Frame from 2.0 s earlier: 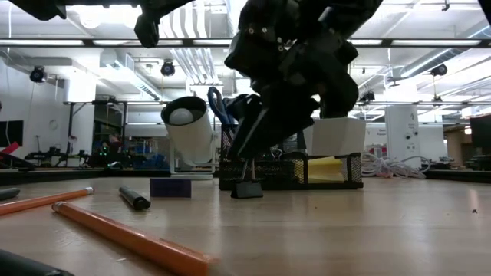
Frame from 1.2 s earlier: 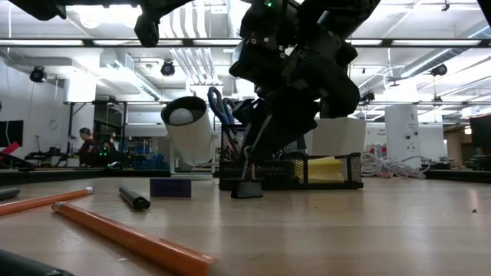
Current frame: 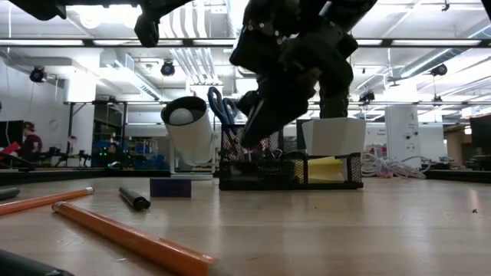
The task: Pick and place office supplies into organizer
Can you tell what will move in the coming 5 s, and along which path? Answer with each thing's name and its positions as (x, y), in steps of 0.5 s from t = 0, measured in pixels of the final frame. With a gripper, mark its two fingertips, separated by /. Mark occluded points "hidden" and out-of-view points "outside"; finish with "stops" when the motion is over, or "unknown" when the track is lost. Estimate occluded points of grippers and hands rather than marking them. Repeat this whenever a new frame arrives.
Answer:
black binder clip: (245, 167) (251, 158) (257, 149) (262, 148) (266, 159) (269, 166) (269, 166) stops
robot's right gripper: (243, 147)/(243, 147) (237, 111)/(237, 111) (248, 115)/(248, 115) (266, 140)/(266, 140) (265, 144)/(265, 144) (268, 159)/(268, 159) (269, 159)/(269, 159) (268, 159)/(268, 159) (267, 153)/(267, 154) (252, 116)/(252, 117) (263, 27)/(263, 30)

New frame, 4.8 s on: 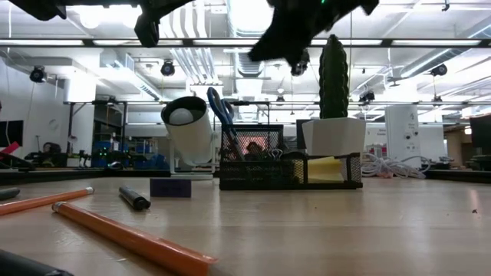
robot's left gripper: outside outside outside (198, 1)/outside outside outside (205, 61)/(199, 38) (179, 134)/(173, 123) (172, 163)/(164, 160) (170, 184)/(163, 184) (176, 183)/(170, 183)
robot's right gripper: (248, 59)/(248, 61) (301, 10)/(300, 14) (358, 18)/(357, 23) (377, 29)/(376, 33) (375, 34)/(374, 38) (375, 35)/(374, 39) (374, 37)/(374, 41) (374, 40)/(373, 44) stops

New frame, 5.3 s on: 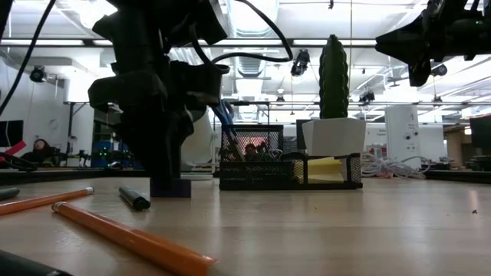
purple eraser: (170, 188) (170, 188) (169, 188) (169, 187) (171, 184) (180, 170) (203, 141) (234, 117) (244, 117) (240, 119) (243, 123)
robot's left gripper: (175, 184)/(168, 185) (173, 185)/(167, 185) (169, 185)/(169, 185) (169, 185)/(169, 185) (169, 182)/(169, 182) (176, 174)/(176, 174) (201, 135)/(201, 135) (232, 116)/(232, 116) (242, 116)/(242, 116) (238, 115)/(238, 115) (243, 105)/(243, 105)

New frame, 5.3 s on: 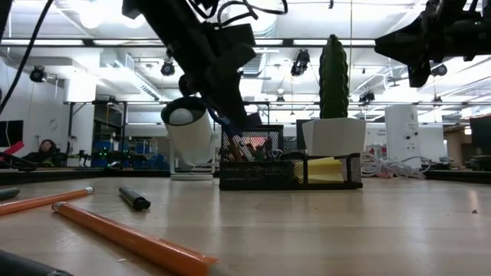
purple eraser: (244, 125) (239, 140) (243, 155) (244, 156) (244, 156) (242, 173) (241, 179) stops
robot's left gripper: (243, 122)/(244, 121) (238, 135)/(239, 135) (240, 153)/(240, 153) (240, 154)/(240, 154) (240, 154)/(240, 155) (240, 154)/(241, 155) (251, 133)/(253, 133) (253, 78)/(254, 76) (248, 41)/(247, 31) (213, 59)/(211, 37) (74, 66)/(66, 35)

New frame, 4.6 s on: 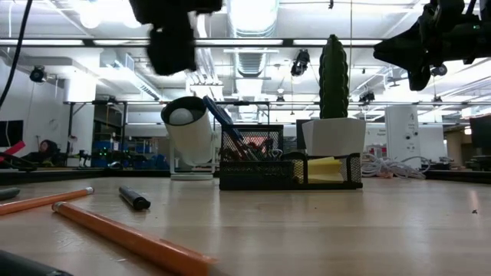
robot's left gripper: (190, 64)/(188, 39) (54, 61)/(42, 26) outside outside outside outside outside outside outside outside outside

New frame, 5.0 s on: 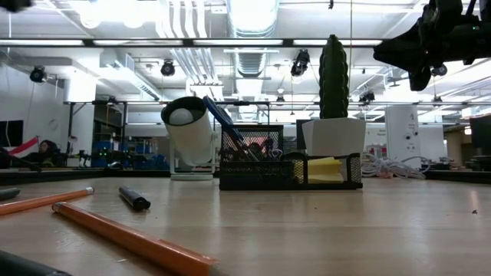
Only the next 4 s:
black binder clip: hidden hidden (238, 77) (246, 91) (261, 113) (251, 130) (241, 147) (241, 155) (244, 160)
robot's left gripper: outside (102, 87)/(102, 87) (203, 79)/(203, 79) (236, 75)/(236, 75) (248, 99)/(248, 99) (237, 130)/(237, 130) (229, 133)/(229, 133) (230, 131)/(230, 131) (232, 130)/(232, 130)

